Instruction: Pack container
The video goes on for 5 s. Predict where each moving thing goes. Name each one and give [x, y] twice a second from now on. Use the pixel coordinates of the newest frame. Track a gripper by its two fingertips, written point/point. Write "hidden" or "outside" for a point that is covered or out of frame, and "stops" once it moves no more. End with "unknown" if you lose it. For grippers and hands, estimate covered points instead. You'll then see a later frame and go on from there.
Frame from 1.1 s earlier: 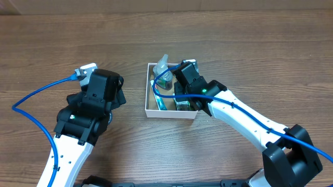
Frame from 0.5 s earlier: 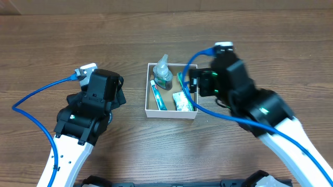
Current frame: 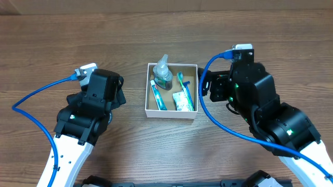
left gripper: [82, 97]/[116, 102] [82, 97]/[116, 102] [82, 97]/[116, 102] [82, 97]/[116, 102] [82, 97]/[116, 102] [82, 97]/[116, 102] [82, 97]/[116, 102] [81, 97]/[114, 102] [51, 142]/[83, 134] [22, 186]/[52, 166] [32, 159]/[60, 140]
right gripper: [201, 73]/[232, 76] [221, 74]/[259, 76] [284, 117]/[326, 114] [250, 106]/[285, 100] [236, 102]/[266, 98] [234, 104]/[262, 102] stops

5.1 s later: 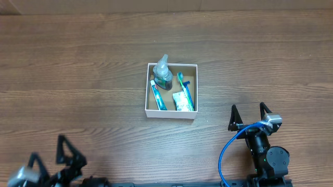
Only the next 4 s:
left gripper: [34, 153]/[61, 135] [64, 130]/[93, 123] [87, 111]/[118, 112] [84, 113]/[114, 111] stops

